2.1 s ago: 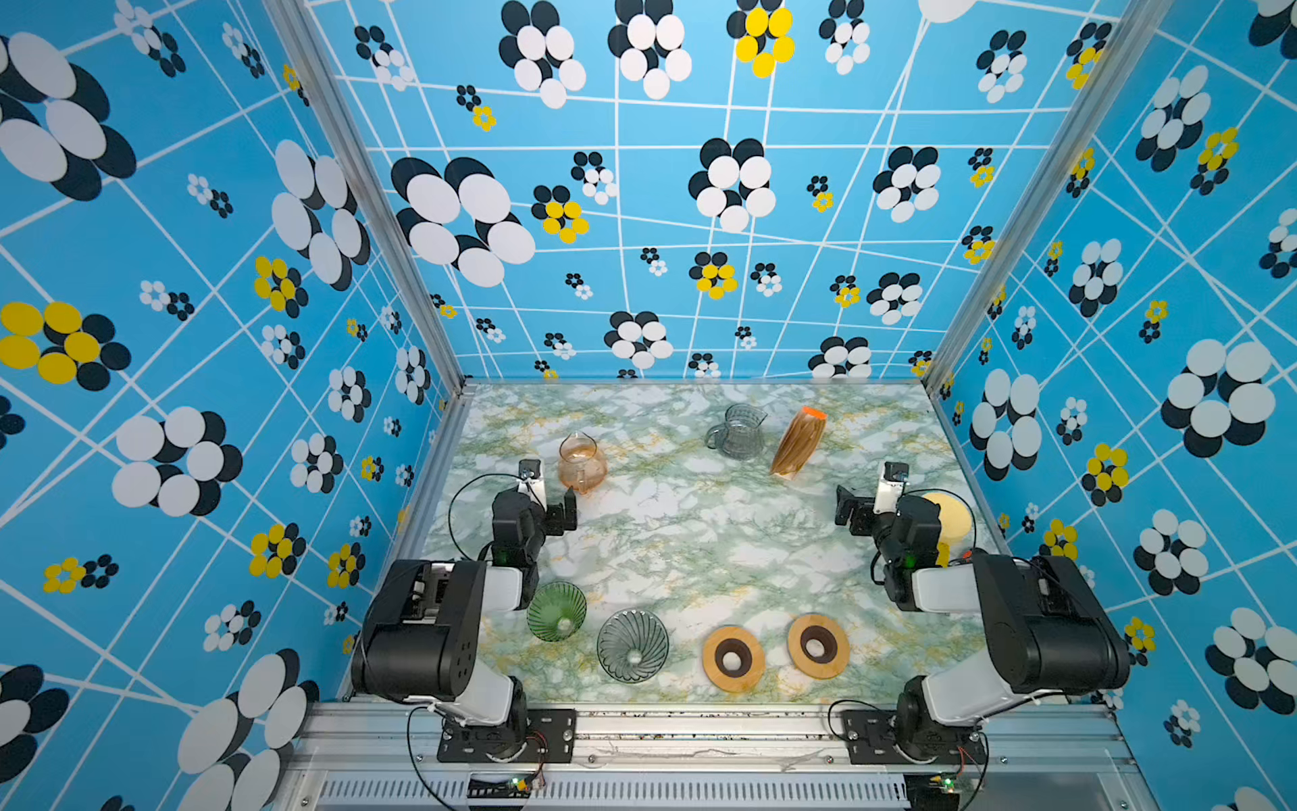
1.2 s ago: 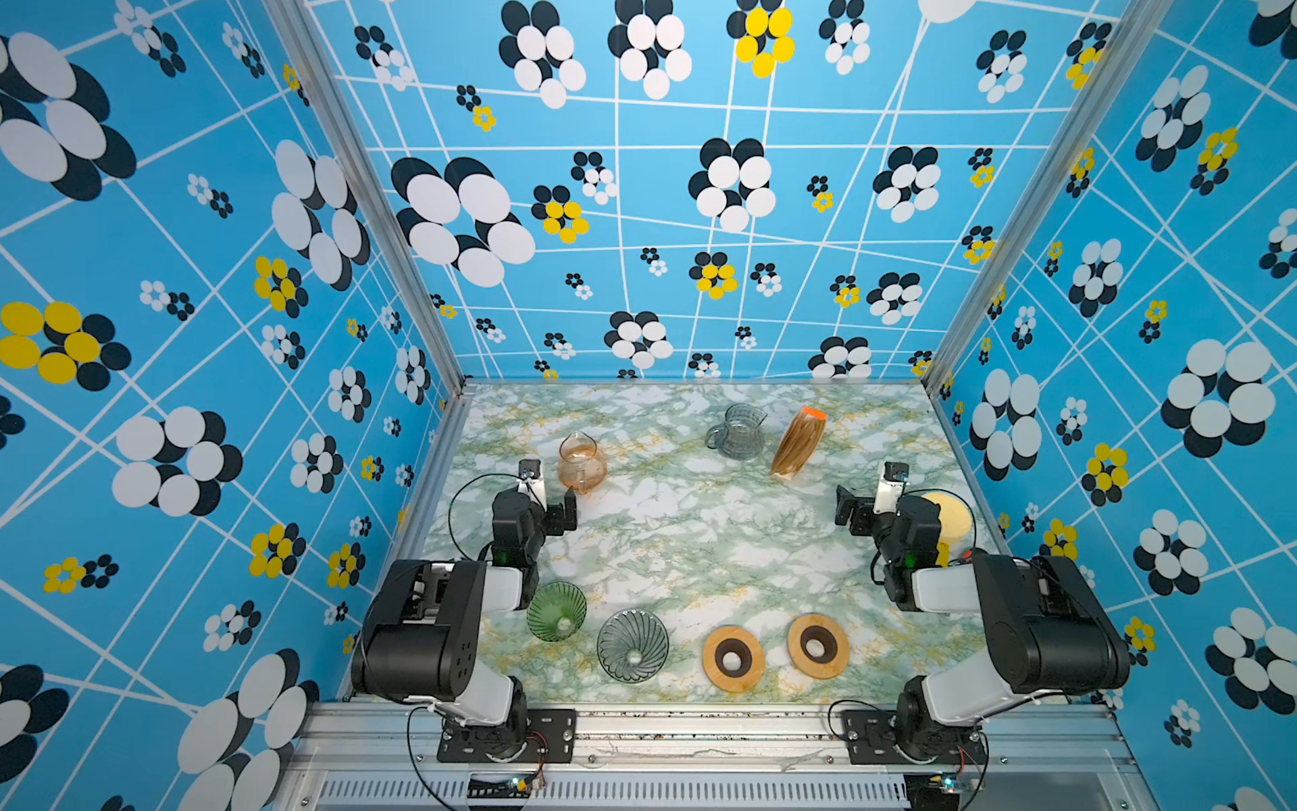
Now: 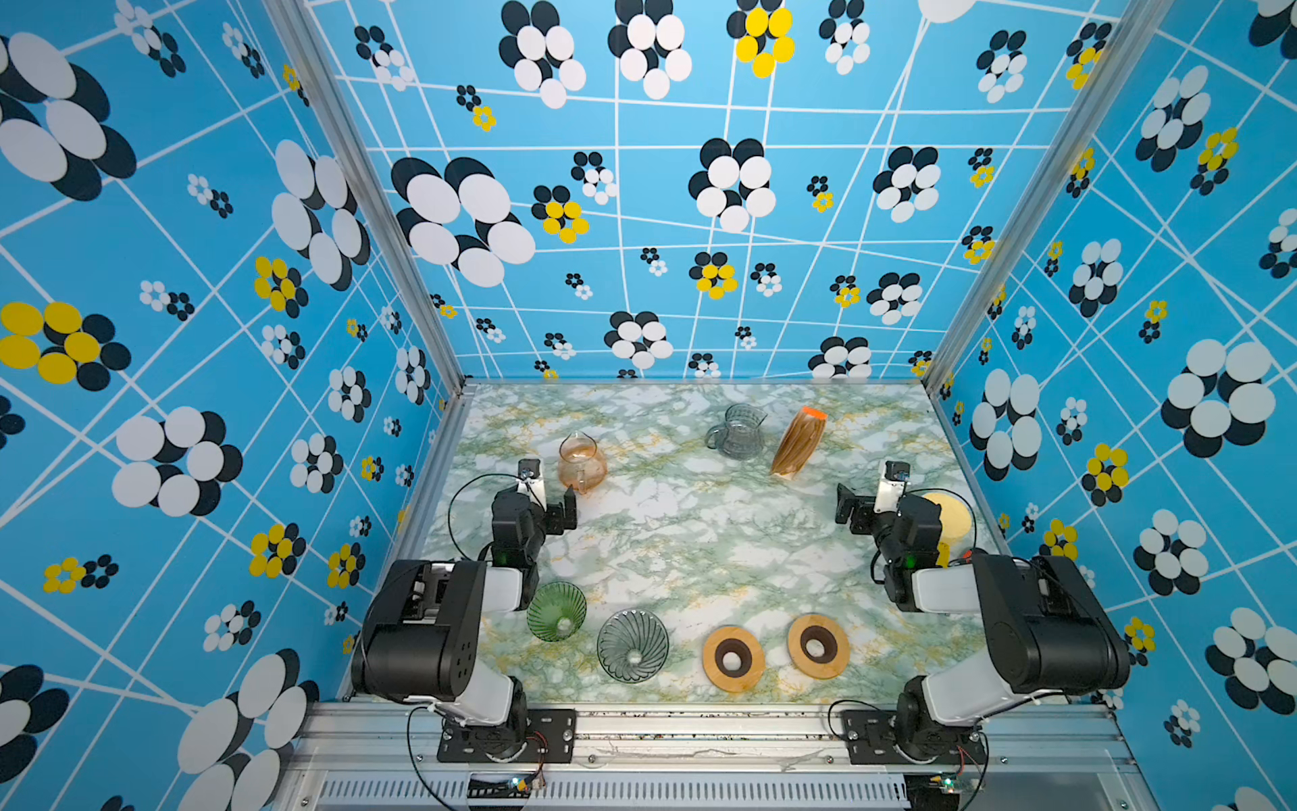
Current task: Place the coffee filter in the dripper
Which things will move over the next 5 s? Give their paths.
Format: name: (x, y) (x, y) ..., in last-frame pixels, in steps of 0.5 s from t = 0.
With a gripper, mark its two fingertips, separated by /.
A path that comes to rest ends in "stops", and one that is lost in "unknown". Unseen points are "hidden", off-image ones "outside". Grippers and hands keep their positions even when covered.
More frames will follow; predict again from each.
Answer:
robot's left gripper: (522, 481)/(569, 483) (524, 480)/(572, 483) (511, 461)/(564, 461) (538, 473)/(590, 467) (553, 494)/(596, 486) (567, 486)/(597, 480) (571, 479)/(594, 475) stops
robot's right gripper: (840, 486)/(887, 488) (840, 485)/(888, 487) (851, 463)/(901, 468) (847, 466)/(887, 482) (856, 492)/(894, 506) (849, 532)/(886, 538) (849, 548)/(887, 553) stops

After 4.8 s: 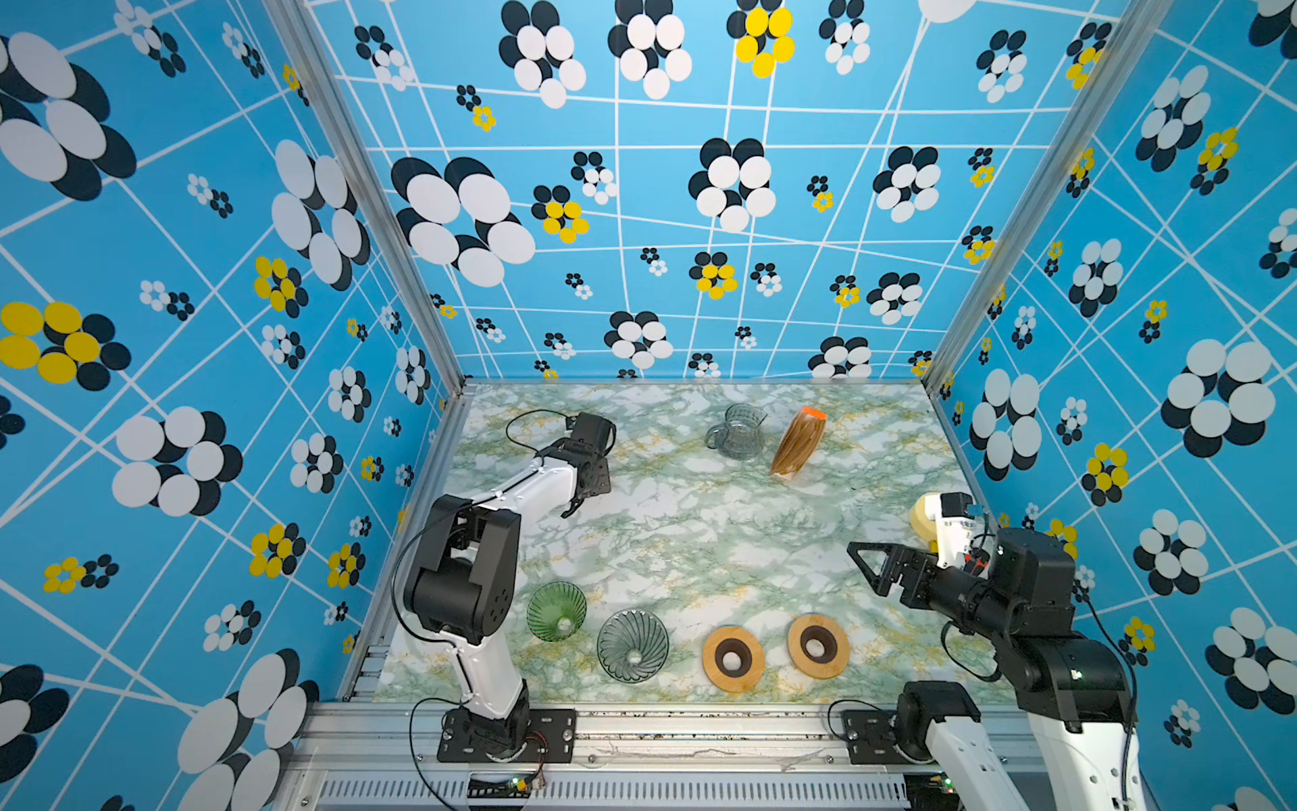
robot's left gripper: (578, 476)/(585, 475) (597, 490)/(604, 490) (628, 508)/(635, 509) (654, 525)/(661, 526) (667, 538)/(674, 539) (667, 538)/(675, 540) (667, 540)/(677, 542) (660, 539)/(684, 543) (690, 554)/(716, 561) (722, 626)/(749, 635) (719, 660)/(746, 667)
robot's right gripper: (850, 547)/(888, 555) (854, 548)/(895, 558) (855, 547)/(898, 556) (855, 547)/(897, 556) (854, 548)/(896, 557) (854, 548)/(896, 558) (853, 549)/(895, 558) (850, 545)/(884, 556) (806, 559)/(832, 569) (766, 603)/(787, 605) (749, 625)/(768, 625)

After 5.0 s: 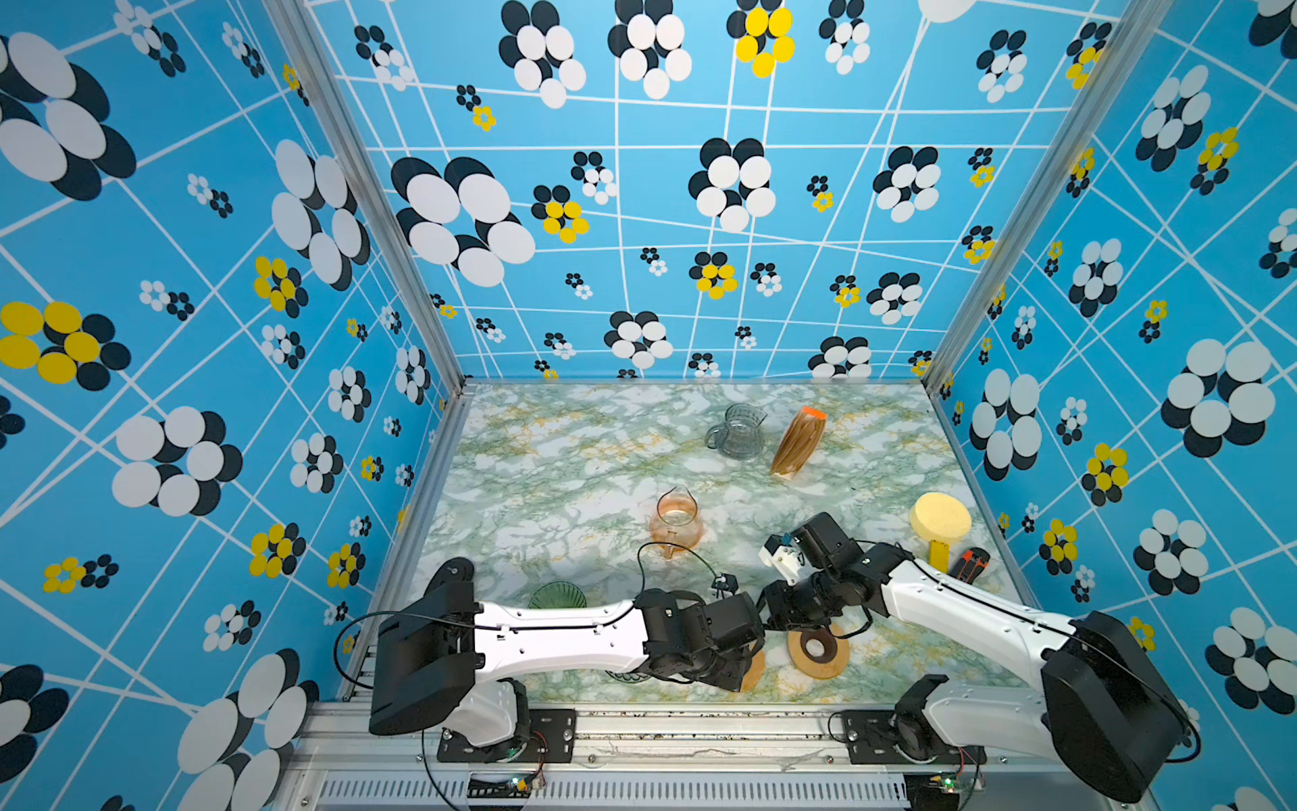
wooden dripper ring: (732, 659) (732, 659) (730, 659) (731, 659) (735, 656) (755, 605) (763, 519) (749, 465) (742, 449) stops
robot's left gripper: (719, 660)/(746, 667) (716, 676)/(744, 683) (715, 680)/(737, 684) (713, 679)/(731, 681) (711, 672)/(728, 675) (708, 598)/(727, 598) (699, 538)/(717, 535) (709, 482)/(721, 476) (711, 465)/(721, 458) (717, 457)/(722, 450) (719, 455)/(721, 451)
robot's right gripper: (749, 625)/(768, 625) (746, 633)/(765, 634) (740, 636)/(754, 636) (734, 641)/(745, 641) (736, 640)/(742, 639) (764, 593)/(769, 593) (781, 509)/(785, 511) (767, 454)/(769, 457) (764, 438)/(764, 441) stops

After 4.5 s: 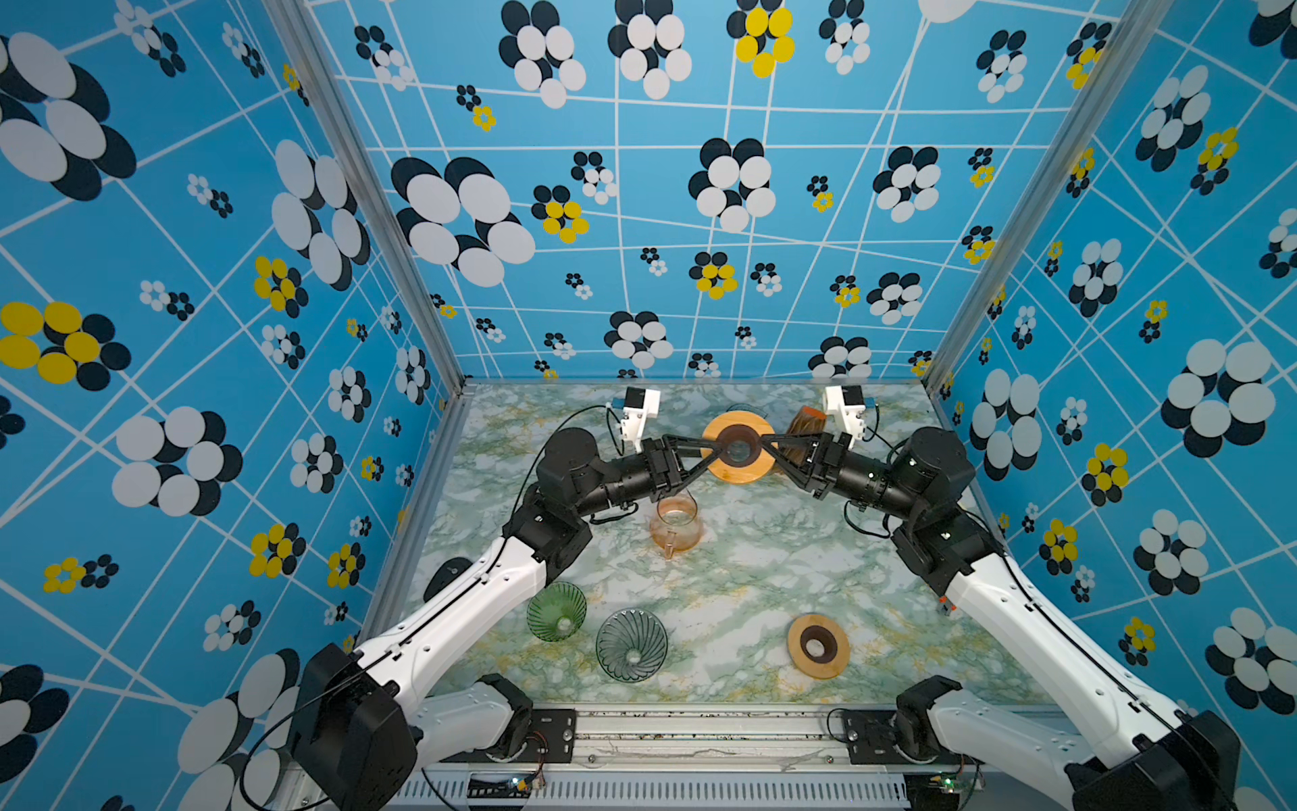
wooden dripper ring: (738, 446) (738, 445) (738, 444) (729, 440) (709, 442) (692, 450) (685, 469) (680, 482) (677, 492) stops
robot's left gripper: (717, 457)/(722, 450) (719, 455)/(721, 451) (721, 452)/(722, 449) (711, 445)/(713, 442) (687, 445)/(689, 442) (677, 449)/(679, 446) (673, 466)/(675, 463) (666, 481)/(669, 478) (664, 488)/(667, 484) (663, 495)/(666, 490) (660, 502)/(665, 497)
robot's right gripper: (761, 440)/(760, 443) (760, 441)/(760, 444) (761, 441)/(760, 444) (764, 454)/(768, 466) (787, 479)/(809, 488) (794, 505)/(824, 506) stops

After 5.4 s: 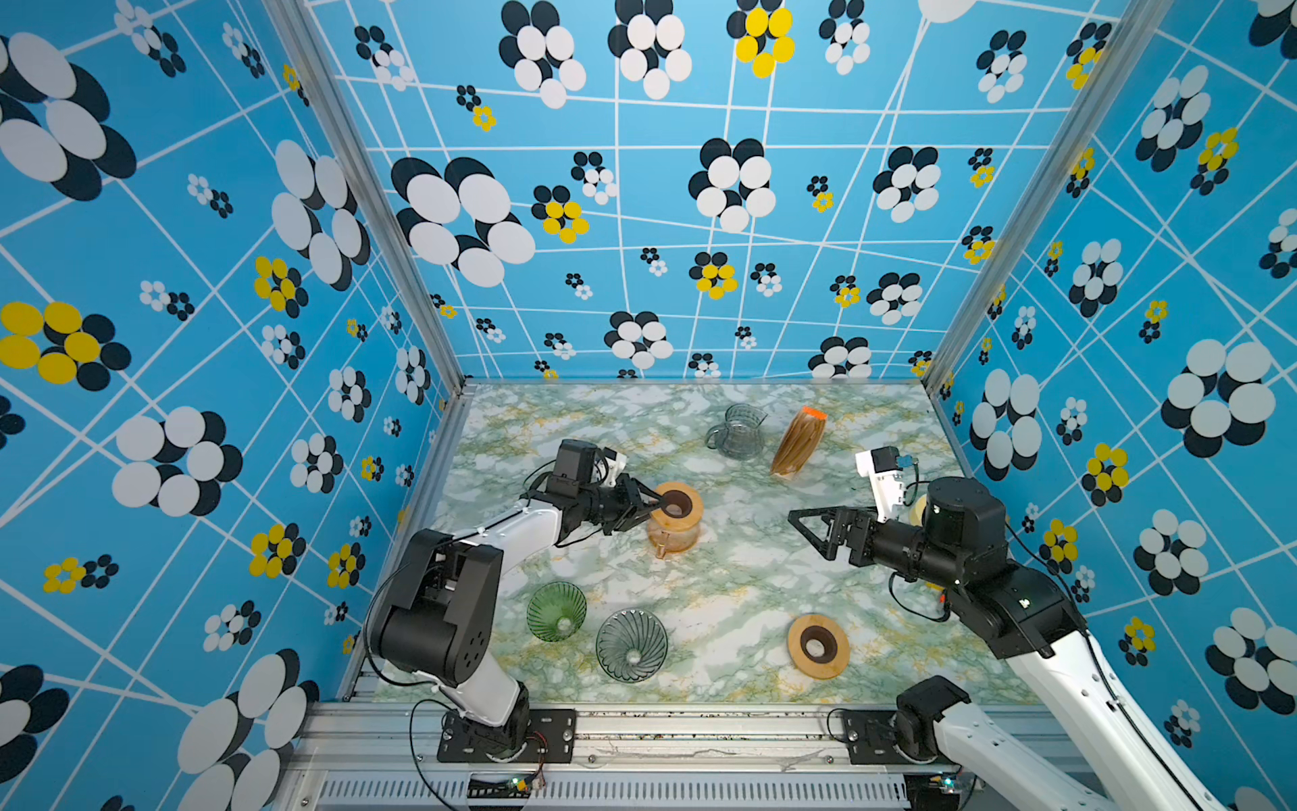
robot's left gripper: (656, 506)/(664, 497) (649, 506)/(661, 495) (636, 503)/(650, 491) (616, 507)/(633, 499) (584, 592)/(609, 585) (583, 632)/(610, 622) (563, 618)/(589, 608) (516, 639)/(544, 616) (528, 645)/(553, 621) (539, 636)/(558, 616) (545, 631)/(559, 616)
robot's right gripper: (790, 516)/(822, 516) (789, 519)/(821, 520) (788, 521)/(820, 521) (771, 537)/(806, 535) (746, 553)/(782, 547) (746, 557)/(781, 545) (758, 561)/(796, 549) (773, 566)/(813, 553) stops

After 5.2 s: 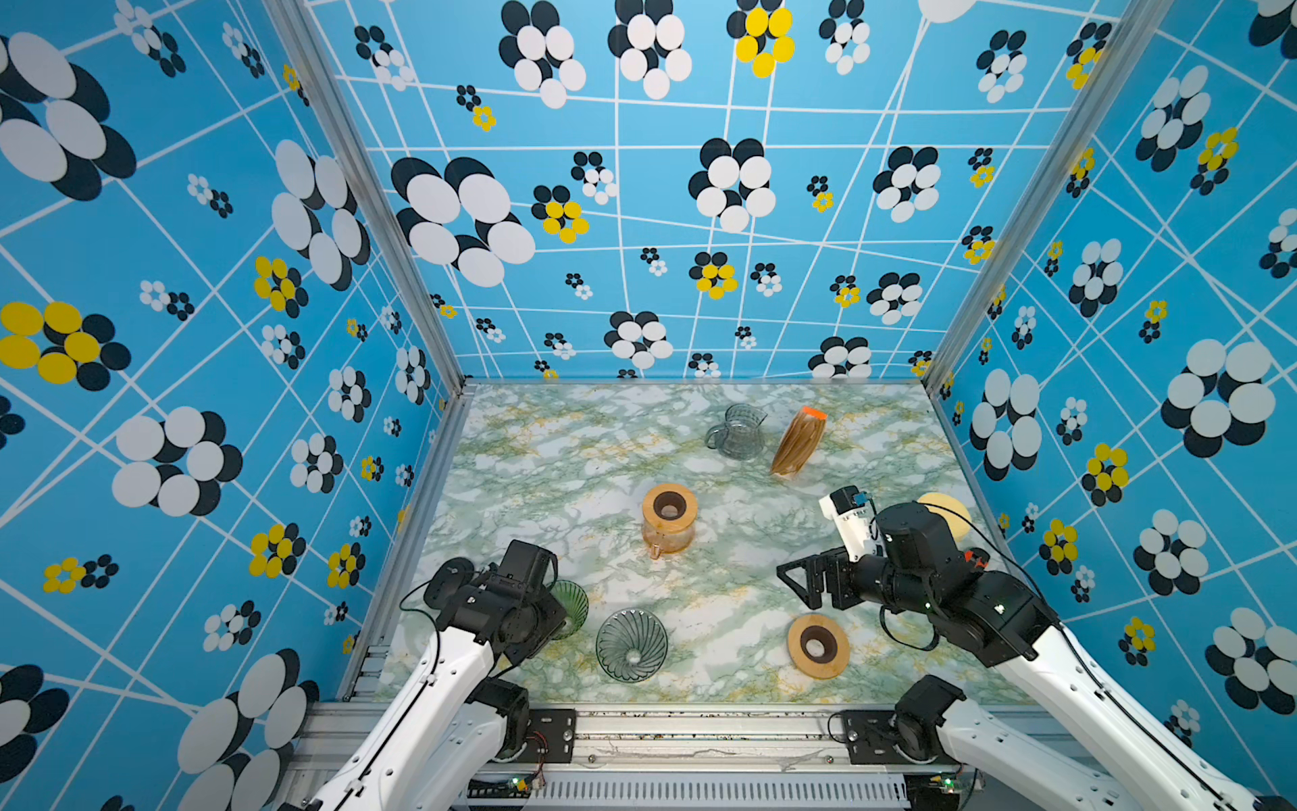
green ribbed glass filter cone: (559, 610) (561, 606) (567, 601) (573, 565) (591, 509) (623, 469) (655, 463) (662, 470) (668, 478) stops
robot's left gripper: (547, 629)/(558, 617) (548, 625)/(555, 617) (551, 615)/(555, 610) (557, 591)/(560, 588) (575, 512)/(579, 510) (605, 477)/(608, 475) (639, 467)/(643, 466) (652, 480)/(656, 478) stops
robot's right gripper: (779, 571)/(820, 559) (778, 572)/(819, 559) (778, 571)/(819, 559) (785, 566)/(829, 554) (809, 563)/(854, 543) (820, 591)/(855, 557) stops

